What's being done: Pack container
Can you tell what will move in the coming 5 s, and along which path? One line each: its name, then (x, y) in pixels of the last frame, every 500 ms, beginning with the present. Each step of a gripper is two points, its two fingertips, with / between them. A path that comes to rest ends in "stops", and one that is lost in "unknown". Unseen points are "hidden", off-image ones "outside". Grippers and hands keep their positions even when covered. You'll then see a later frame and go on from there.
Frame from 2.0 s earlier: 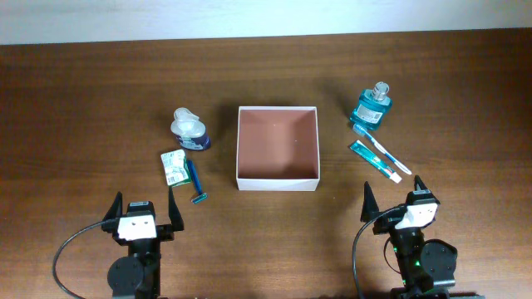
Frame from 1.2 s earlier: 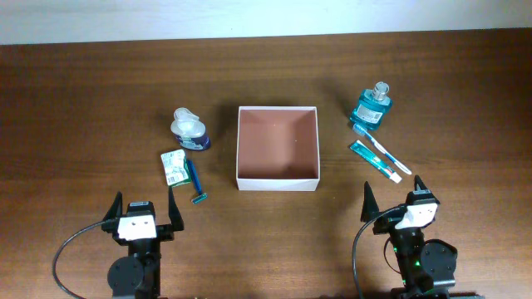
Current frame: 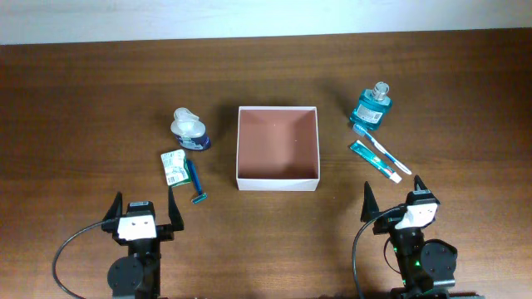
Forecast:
robot's left gripper: (122, 193)/(169, 188) (134, 189)/(179, 190) stops
robot's right gripper: (367, 183)/(409, 179) (367, 183)/(409, 179) (365, 184)/(407, 178) (351, 190)/(387, 178) (365, 164)/(406, 158) (380, 90)/(427, 92) (376, 86)/(413, 89) (363, 80)/(396, 84) (367, 86)/(396, 93) (370, 91)/(388, 96) (369, 88)/(389, 94)

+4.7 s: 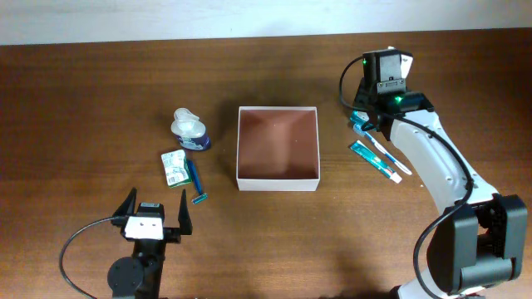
teal mouthwash bottle: (371, 108) (371, 108) (371, 108) (371, 108) (371, 109) (372, 108) (353, 106) (329, 104) (304, 102) (299, 107) (299, 115)
robot's right gripper: (370, 90)/(388, 95) (369, 87)/(389, 93) (368, 87)/(389, 93) (373, 90)/(391, 94) (373, 91)/(389, 94) (374, 90)/(384, 92) (369, 81)/(380, 81) (336, 71)/(347, 70) (302, 87)/(312, 85) (292, 98)/(302, 97) (290, 102)/(299, 101)

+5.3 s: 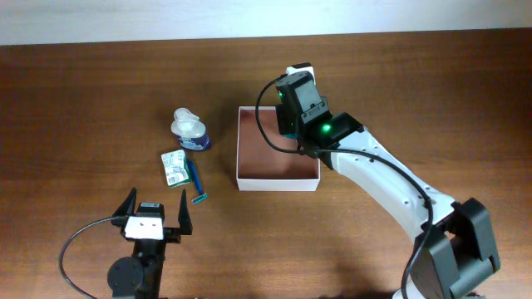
robot's right gripper: (289, 105)/(299, 103) (292, 104)/(301, 103) (290, 102)/(305, 100) (287, 94)/(308, 91) (355, 83)/(373, 87) (373, 108)/(373, 108) (336, 122)/(336, 122) (323, 124)/(323, 124) (321, 127)/(321, 127) (317, 122)/(317, 122) (338, 117)/(342, 119)

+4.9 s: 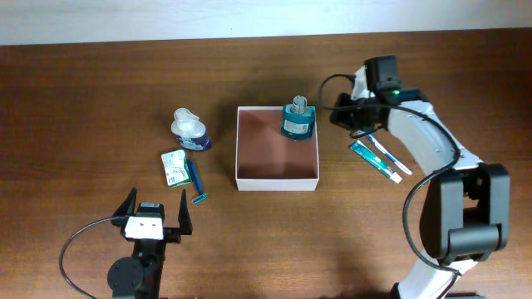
robot's left gripper: (137, 188)/(182, 191) (137, 188)/(182, 191) (137, 188)/(182, 191) (137, 188)/(183, 190) (142, 178)/(190, 187) (146, 120)/(190, 127) (168, 110)/(205, 115) (174, 109)/(204, 117) stops
robot's right gripper: (333, 117)/(334, 118) (349, 121)/(381, 125) (357, 130)/(394, 126) (356, 137)/(392, 131) stops

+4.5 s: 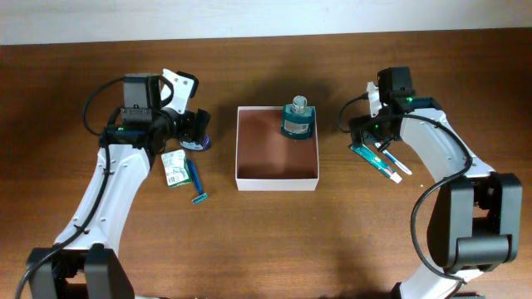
robot's left gripper: (179, 107)/(209, 117) (177, 108)/(206, 116) (175, 108)/(205, 117) (176, 111)/(205, 118) (175, 109)/(205, 114) (163, 109)/(201, 114) (171, 103)/(207, 110) (166, 110)/(202, 117) (160, 109)/(197, 115) stops

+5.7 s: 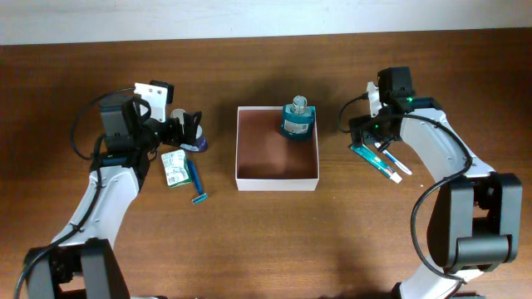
clear pump bottle with purple soap: (189, 131) (188, 131) (188, 132) (184, 133) (181, 133) (185, 129) (193, 125) (212, 120) (248, 126) (258, 120) (261, 120)
robot's left gripper: (165, 107)/(200, 114) (164, 108)/(198, 114) (162, 108)/(197, 114) (155, 108)/(189, 113) (167, 106)/(183, 109) (169, 106)/(180, 108) (180, 98)/(191, 101) (199, 88)/(211, 92) (232, 92)/(244, 96) (244, 87)/(256, 89) (252, 89)/(262, 92)

